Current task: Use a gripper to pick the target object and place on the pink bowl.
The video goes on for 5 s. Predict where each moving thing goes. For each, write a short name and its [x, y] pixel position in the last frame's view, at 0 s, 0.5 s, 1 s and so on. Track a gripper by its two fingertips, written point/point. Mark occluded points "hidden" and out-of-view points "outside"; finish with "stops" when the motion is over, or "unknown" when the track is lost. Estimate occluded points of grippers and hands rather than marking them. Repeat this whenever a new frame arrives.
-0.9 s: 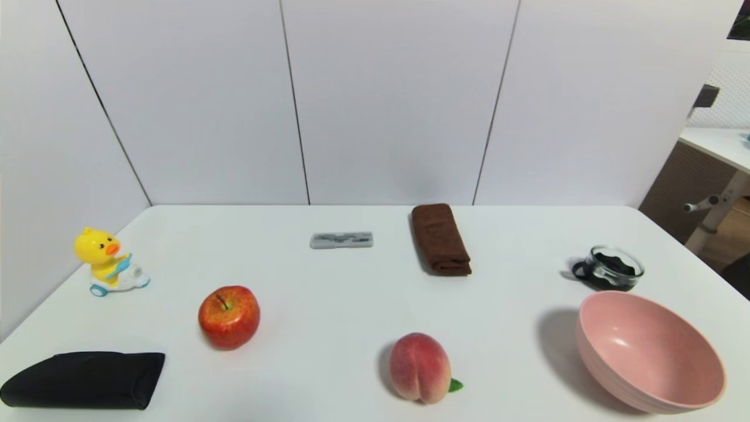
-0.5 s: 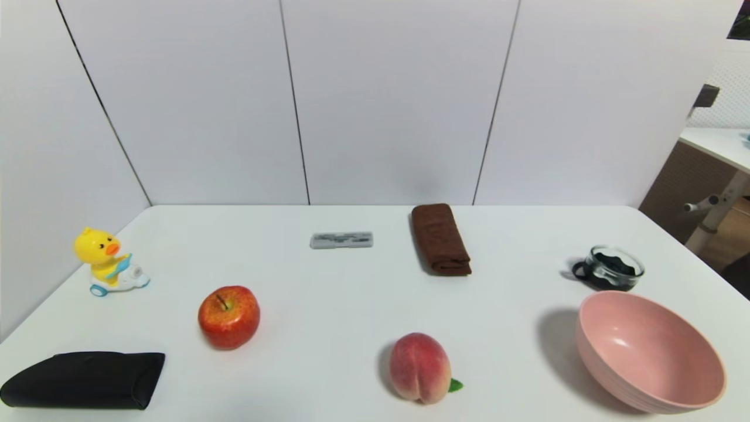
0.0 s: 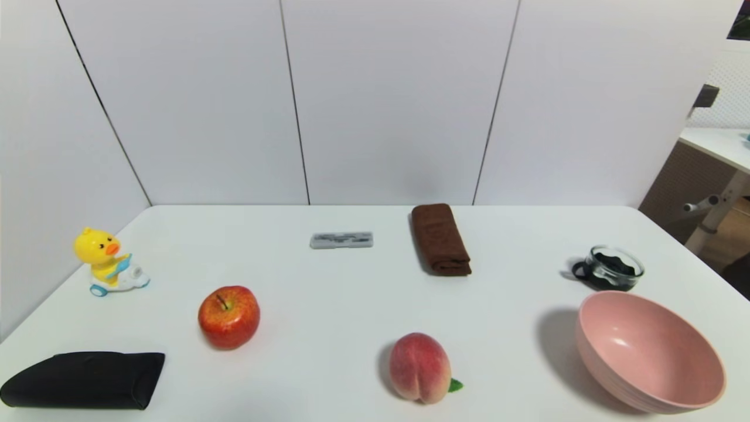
clear plastic compass case: [341, 240] [341, 240] [341, 240] [341, 240] [341, 240] [341, 240] [341, 240] [341, 240] [342, 240] [341, 238] [340, 217]
robot's right gripper: outside outside outside [381, 97]/[433, 93] [326, 189]/[363, 169] [323, 241]/[341, 204] [332, 260]/[347, 222] [331, 262]/[350, 229] [333, 261]/[350, 232] [340, 248]/[346, 238] [340, 223]/[346, 213]

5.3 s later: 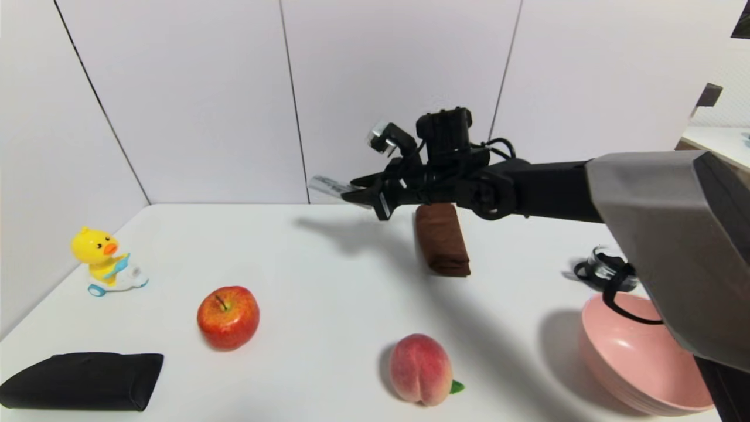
clear plastic compass case: [341, 192] [436, 169] [566, 176] [602, 252] [623, 287] [625, 316] [619, 339] stops
robot's right gripper: [342, 195]/[349, 185] [427, 133]/[435, 124] [567, 180]/[576, 171] [611, 266]/[621, 257] [634, 301]/[645, 292] [648, 321]/[660, 312] [643, 320]/[671, 298] [674, 224]/[707, 207] outside outside outside

